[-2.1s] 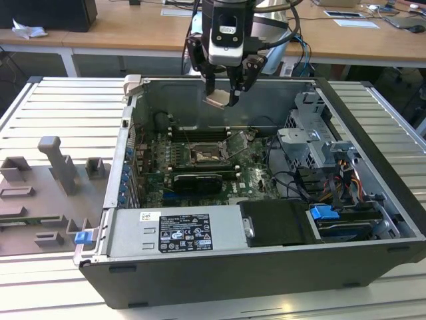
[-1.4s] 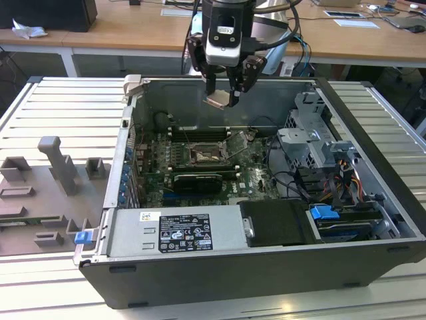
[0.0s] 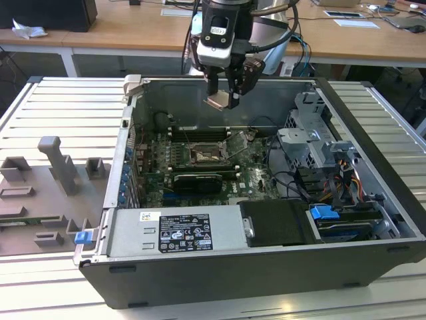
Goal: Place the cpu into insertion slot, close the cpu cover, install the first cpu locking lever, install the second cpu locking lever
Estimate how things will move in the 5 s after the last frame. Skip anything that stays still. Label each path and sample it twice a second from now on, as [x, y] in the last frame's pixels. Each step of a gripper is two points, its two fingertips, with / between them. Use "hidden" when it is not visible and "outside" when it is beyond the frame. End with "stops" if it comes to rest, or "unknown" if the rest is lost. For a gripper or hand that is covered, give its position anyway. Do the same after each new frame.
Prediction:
square CPU chip: [219, 101] [219, 101] [219, 102] [219, 102] [219, 103] [219, 104] [219, 106] [219, 109] [217, 112] [217, 114] [216, 116]
gripper: [232, 107]/[214, 97] [232, 108]/[215, 97] [232, 109]/[215, 98] [231, 110]/[216, 98] [231, 111]/[217, 99] [231, 112]/[217, 100] [230, 115]/[218, 102] [229, 118]/[219, 105] [227, 121]/[218, 107] [226, 123]/[217, 109] [225, 126]/[216, 112]

